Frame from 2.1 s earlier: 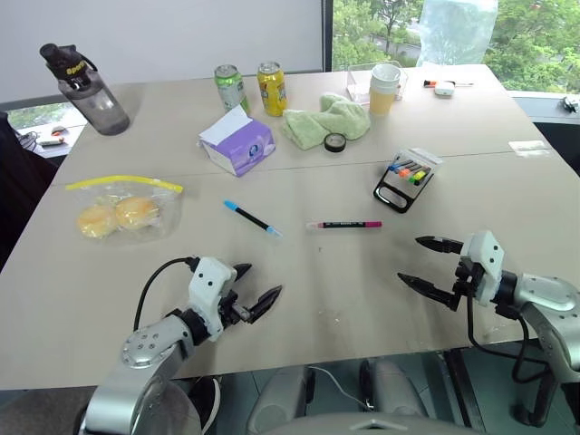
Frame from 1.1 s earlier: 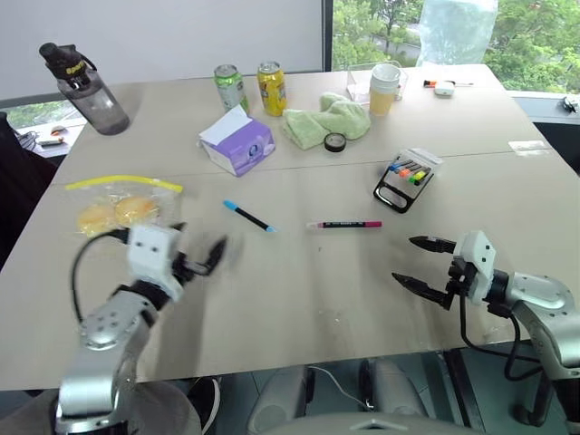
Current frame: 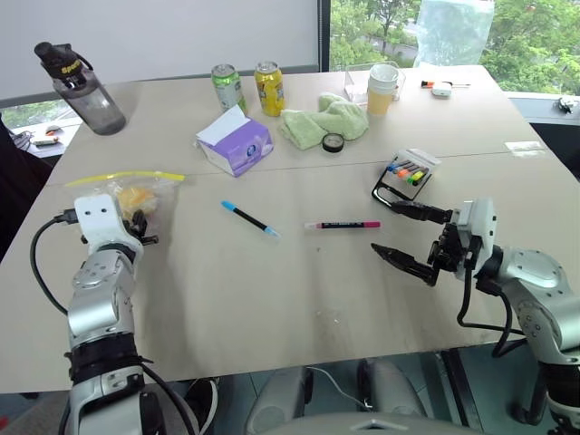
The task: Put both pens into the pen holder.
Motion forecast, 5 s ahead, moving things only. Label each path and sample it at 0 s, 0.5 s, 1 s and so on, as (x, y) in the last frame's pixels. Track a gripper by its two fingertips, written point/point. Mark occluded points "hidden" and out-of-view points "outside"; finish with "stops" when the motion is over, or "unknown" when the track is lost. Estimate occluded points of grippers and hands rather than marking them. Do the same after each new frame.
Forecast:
clear zip bag of buns: (125, 201) (123, 167) (124, 132) (153, 169) (149, 169) (145, 170) (141, 172) (136, 175) (135, 174) (139, 171) (142, 170)
pink and black pen: (343, 225) (344, 225) (340, 225) (338, 225) (336, 224) (333, 225) (330, 225) (325, 224) (319, 218) (317, 186) (344, 162)
blue and black pen: (250, 218) (252, 218) (247, 220) (245, 220) (242, 221) (240, 221) (236, 222) (231, 223) (232, 223) (235, 222) (237, 221)
left gripper: (114, 211)/(139, 210) (112, 160)/(119, 159) (125, 121)/(135, 121) (196, 170)/(212, 177) (238, 234)/(247, 249) (236, 244)/(244, 260) (233, 248)/(241, 264) (227, 248)/(235, 265) (227, 239)/(235, 258) (232, 214)/(241, 233) (240, 206)/(248, 225)
right gripper: (388, 205)/(371, 244) (389, 206)/(371, 245) (387, 207)/(369, 247) (382, 203)/(367, 244) (353, 193)/(343, 233) (349, 209)/(340, 241) (345, 211)/(344, 234) (333, 218)/(334, 229) (326, 213)/(327, 220) (324, 184)/(323, 192) (348, 159)/(345, 175)

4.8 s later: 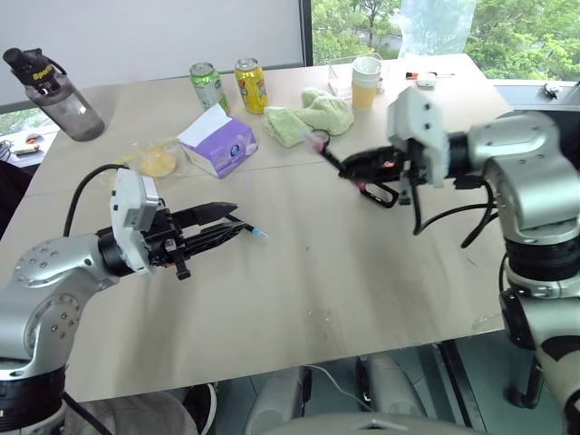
pink and black pen: (336, 162) (355, 161) (375, 159) (390, 159) (395, 160) (395, 160) (396, 160) hidden hidden hidden (400, 160)
left gripper: (238, 206)/(246, 225) (242, 207)/(251, 226) (246, 209)/(255, 227) (247, 208)/(256, 226) (232, 209)/(242, 225) (196, 216)/(210, 227) (204, 213)/(221, 216) (217, 209)/(239, 205) (226, 214)/(249, 207) (232, 217)/(247, 212) (238, 219)/(246, 217)
right gripper: (342, 163)/(338, 174) (357, 154)/(355, 176) (373, 144)/(371, 179) (386, 126)/(377, 172) (367, 135)/(349, 180) (307, 177)/(287, 213) (310, 180)/(292, 215) (343, 172)/(322, 206) (366, 174)/(346, 208) (367, 188)/(350, 224) (369, 201)/(353, 239)

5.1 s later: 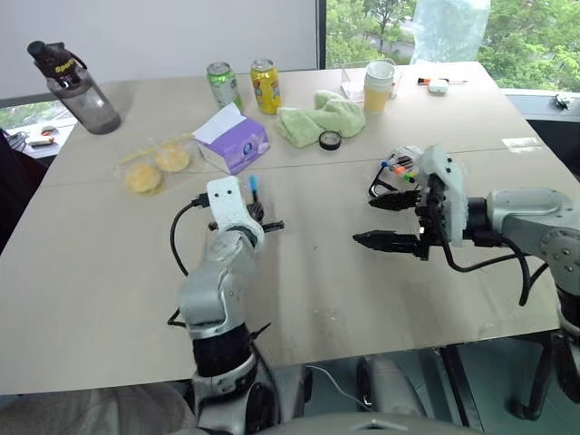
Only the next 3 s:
blue and black pen: (256, 208) (319, 198) (341, 197) (362, 180) (390, 166) (401, 169) (405, 166)
left gripper: (253, 205)/(259, 204) (317, 191)/(323, 197) (341, 191)/(347, 199) (324, 187)/(350, 212) (312, 183)/(341, 213) (311, 178)/(340, 209) (309, 178)/(338, 209)
right gripper: (368, 202)/(353, 237) (352, 178)/(333, 196) (334, 176)/(325, 183) (341, 161)/(337, 170) (359, 150)/(357, 163) (374, 148)/(369, 170) (386, 137)/(376, 174)

